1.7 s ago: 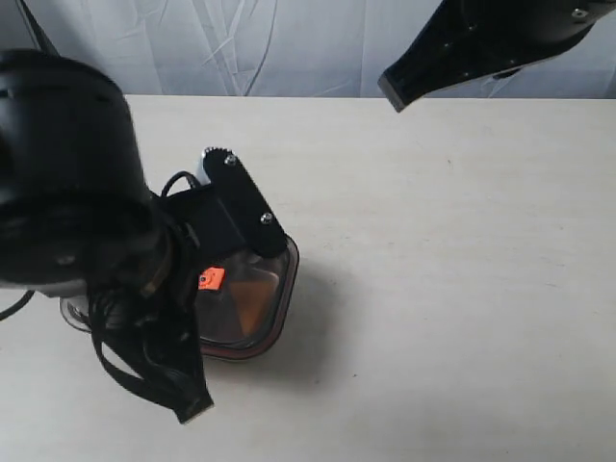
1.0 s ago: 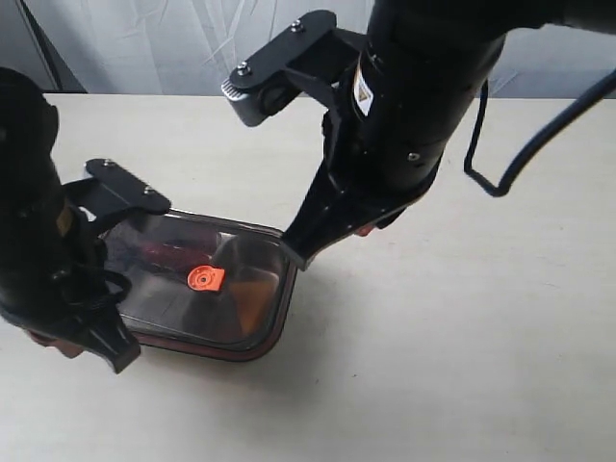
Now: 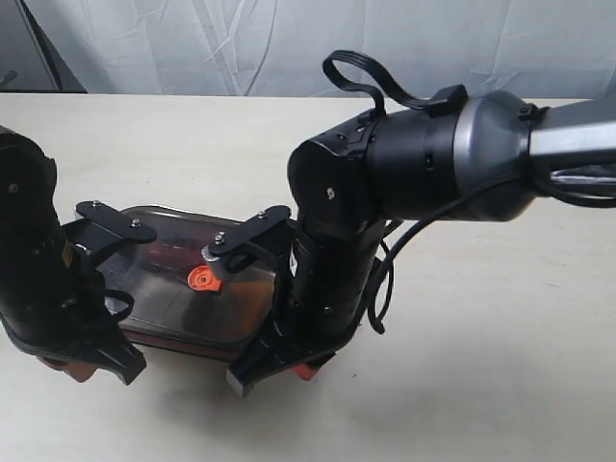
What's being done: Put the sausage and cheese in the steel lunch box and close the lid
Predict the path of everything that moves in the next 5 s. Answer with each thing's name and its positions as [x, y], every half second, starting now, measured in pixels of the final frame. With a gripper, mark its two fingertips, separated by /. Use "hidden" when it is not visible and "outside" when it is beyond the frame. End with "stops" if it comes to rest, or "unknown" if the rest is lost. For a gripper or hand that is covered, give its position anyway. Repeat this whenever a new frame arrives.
dark translucent lid with orange valve: [183, 279] [184, 278] [184, 277] [186, 276] [188, 276] [187, 276] [186, 275] [184, 274] [180, 270] stops
robot's left gripper: [92, 371]/[92, 372] [100, 354]/[101, 354] [94, 340]/[95, 341] [96, 339]/[97, 339] [97, 338]/[97, 339] [97, 338]/[97, 339] [96, 337]/[97, 338] [96, 337]/[97, 337] [97, 336]/[98, 336] [75, 337]/[76, 338] [36, 325]/[36, 326]
robot's right gripper: [302, 370]/[302, 370] [284, 351]/[284, 351] [275, 341]/[275, 341] [262, 322]/[262, 322] [326, 302]/[326, 302] [308, 327]/[309, 327] [298, 324]/[298, 324] [297, 323]/[297, 323] [286, 308]/[286, 308] stops

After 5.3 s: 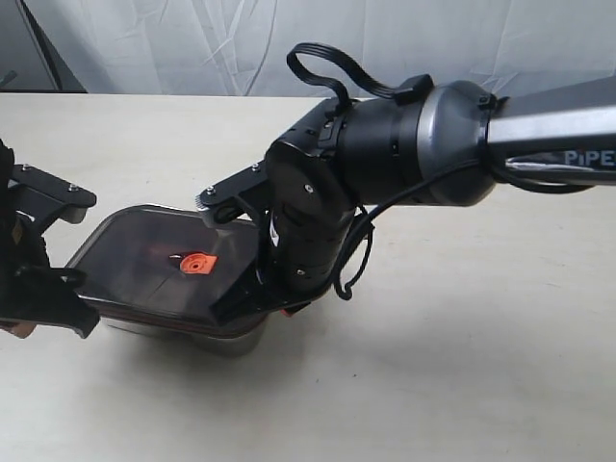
robot's left gripper: [34, 327]/[34, 327] [64, 301]/[65, 301] [42, 314]/[42, 314] [89, 217]/[90, 217] [87, 220]/[87, 220] [111, 249]/[112, 250] [115, 259]/[116, 259] [114, 260]/[115, 260] [110, 223]/[111, 223] outside outside
robot's right gripper: [288, 306]/[288, 306] [288, 305]/[289, 305] [309, 294]/[309, 294] [254, 211]/[254, 211] [243, 236]/[243, 236] [253, 272]/[253, 272] [253, 282]/[253, 282] [253, 291]/[253, 291] [265, 260]/[265, 260] [410, 221]/[410, 221] [431, 249]/[431, 249]

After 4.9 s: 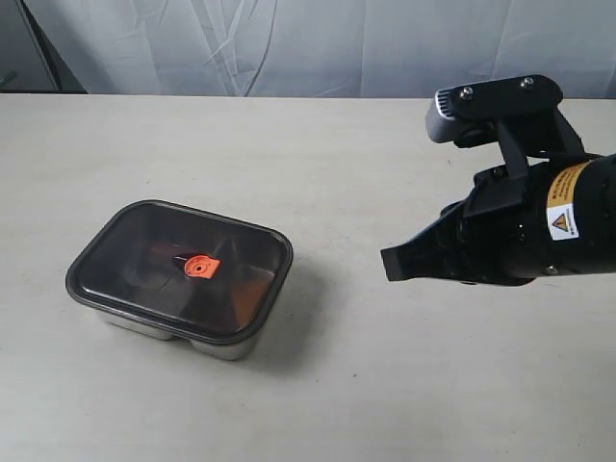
robot's right gripper: [431, 249]/[431, 249] [495, 170]/[495, 170] outside outside outside outside stops

